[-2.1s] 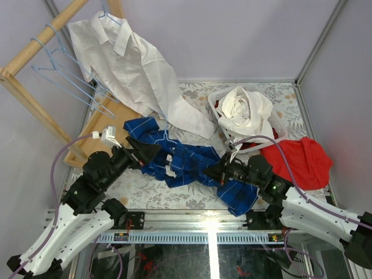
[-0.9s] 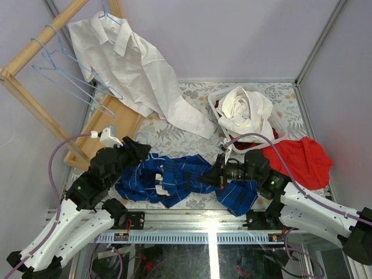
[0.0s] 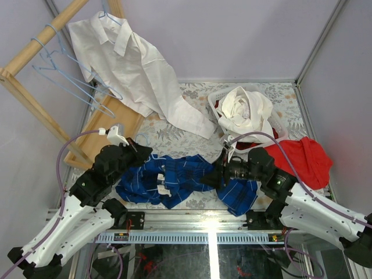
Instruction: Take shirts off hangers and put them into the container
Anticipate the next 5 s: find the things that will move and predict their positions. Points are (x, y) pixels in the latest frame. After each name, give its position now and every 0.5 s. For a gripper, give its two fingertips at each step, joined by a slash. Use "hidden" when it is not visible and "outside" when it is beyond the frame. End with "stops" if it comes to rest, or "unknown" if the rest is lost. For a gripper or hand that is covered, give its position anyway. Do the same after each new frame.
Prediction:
light blue wire hanger: (152, 163) (151, 160) (167, 162) (166, 156) (163, 157) (160, 157) (156, 156) (157, 151) (159, 152) (160, 153) (164, 155)
robot's left gripper: (151, 148)/(151, 148) (150, 143)/(150, 143) (180, 151)/(180, 151) (176, 137)/(176, 137) (174, 143)/(174, 143) (169, 148)/(169, 148) (143, 138)/(143, 138) (139, 137)/(139, 137) (142, 140)/(142, 140) (144, 141)/(144, 141) (154, 143)/(154, 143)
robot's right gripper: (198, 180)/(203, 171) (198, 165)/(206, 155) (196, 168)/(204, 159) (201, 162)/(201, 162) (208, 158)/(208, 158) (202, 169)/(202, 168) (206, 169)/(206, 169) (226, 150)/(226, 150) (221, 157)/(222, 157) (213, 161)/(220, 151) (197, 168)/(200, 164)

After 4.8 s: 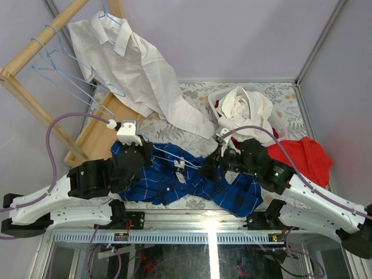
light blue wire hanger: (160, 154) (172, 156) (182, 158) (183, 162) (185, 161) (192, 154) (202, 143) (213, 133) (195, 127) (174, 122) (146, 101)
robot's left gripper: (151, 142)/(151, 142) (147, 143)/(159, 143) (142, 157)/(161, 156) (143, 157)/(159, 156) (145, 160)/(156, 158) (146, 157)/(160, 153) (157, 155)/(159, 155) (141, 149)/(141, 149) (142, 152)/(159, 151) (133, 153)/(152, 152) (132, 153)/(151, 151)
robot's right gripper: (196, 171)/(202, 161) (204, 167)/(204, 167) (204, 175)/(204, 175) (213, 181)/(213, 181) (214, 179)/(214, 179) (215, 177)/(215, 177) (218, 174)/(218, 174) (245, 166)/(245, 166) (223, 154)/(223, 154) (205, 148)/(205, 148) (185, 130)/(185, 130)

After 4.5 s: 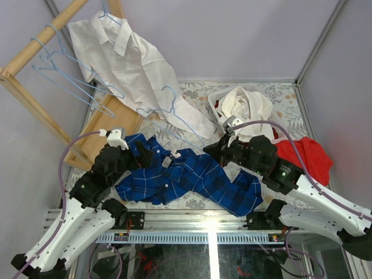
light blue wire hanger: (173, 121) (144, 100) (116, 78) (99, 59) (88, 52) (84, 54) (82, 56) (82, 60) (77, 62) (119, 68) (167, 88)
robot's left gripper: (133, 153)/(152, 152) (132, 153)/(151, 151) (130, 153)/(149, 150) (129, 152)/(149, 150) (129, 152)/(148, 149) (128, 152)/(148, 149) (125, 152)/(145, 148) (124, 152)/(144, 148) (123, 152)/(143, 148) (125, 152)/(144, 148) (156, 146)/(163, 143)
robot's right gripper: (204, 148)/(204, 148) (183, 129)/(183, 129) (154, 100)/(154, 100) (127, 77)/(127, 77) (114, 77)/(114, 77) (113, 80)/(113, 80) (108, 80)/(108, 80) (108, 85)/(108, 85) (102, 83)/(102, 83) (134, 85)/(134, 85) (195, 126)/(195, 126)

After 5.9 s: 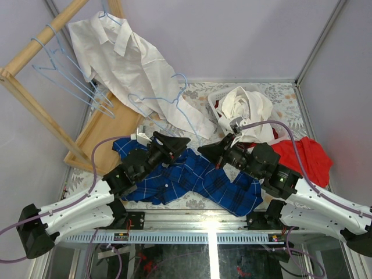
light blue wire hanger: (170, 115) (167, 130) (169, 145) (165, 156) (157, 164) (155, 164) (160, 161) (167, 137) (144, 94) (101, 69) (96, 66)
robot's left gripper: (186, 144)/(188, 138) (186, 140)/(186, 140) (181, 139)/(181, 139) (180, 139)/(180, 139) (161, 161)/(161, 161) (162, 174)/(162, 173) (162, 174)/(163, 173) (159, 170)/(169, 162) (159, 165)/(167, 159) (158, 166)/(169, 160) (154, 167)/(164, 161)
robot's right gripper: (199, 148)/(199, 148) (200, 162)/(207, 153) (204, 169)/(209, 161) (199, 169)/(205, 162) (193, 186)/(200, 190) (173, 195)/(175, 202) (172, 198)/(172, 198) (178, 176)/(178, 176) (181, 135)/(181, 135) (140, 102)/(140, 102) (128, 98)/(128, 98)

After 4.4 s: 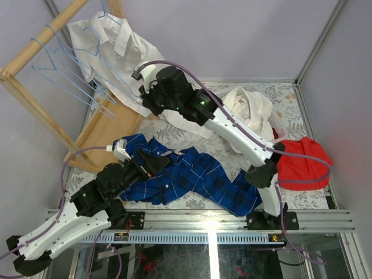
light blue wire hanger: (102, 69) (97, 66) (111, 69) (131, 73) (144, 77) (146, 82) (147, 86) (146, 87) (142, 88) (121, 81) (101, 70)
robot's left gripper: (158, 166)/(168, 160) (155, 167)/(165, 161) (152, 152)/(161, 144) (164, 122)/(170, 114) (169, 119)/(171, 115) (172, 116)/(172, 116) (173, 125)/(173, 125) (175, 123)/(175, 123) (174, 123)/(174, 123) (154, 102)/(154, 102) (142, 86)/(142, 86)
robot's right gripper: (144, 103)/(144, 103) (126, 97)/(126, 97) (159, 108)/(159, 108) (175, 112)/(175, 112) (178, 117)/(178, 117) (177, 124)/(177, 124) (179, 141)/(187, 135) (179, 141)/(182, 138) (178, 134)/(181, 131) (189, 134)/(196, 128) (193, 145)/(200, 140)

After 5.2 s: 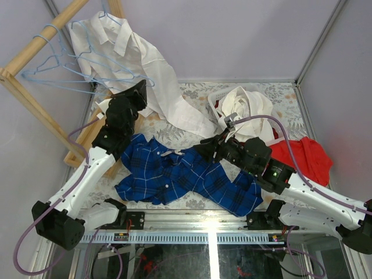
blue plaid shirt: (185, 176) (185, 176) (185, 176) (185, 176) (185, 176) (185, 176) (179, 179) (176, 182) (181, 183) (188, 183) (195, 183)
light blue wire hanger: (98, 66) (81, 63) (73, 66) (73, 66) stops
robot's left gripper: (140, 80)/(140, 80) (128, 69)/(128, 69) (134, 80)/(127, 71) (145, 106)/(139, 88) (153, 125)/(158, 113) (141, 140)/(155, 135) (127, 146)/(144, 142) (121, 147)/(138, 141) stops
robot's right gripper: (193, 146)/(201, 141) (194, 150)/(201, 145) (193, 152)/(201, 147) (192, 155)/(201, 149) (187, 166)/(198, 159) (170, 159)/(188, 154) (157, 173)/(175, 169) (161, 179)/(172, 174) (198, 166)/(199, 166) (179, 182)/(195, 171) (179, 182)/(190, 176)

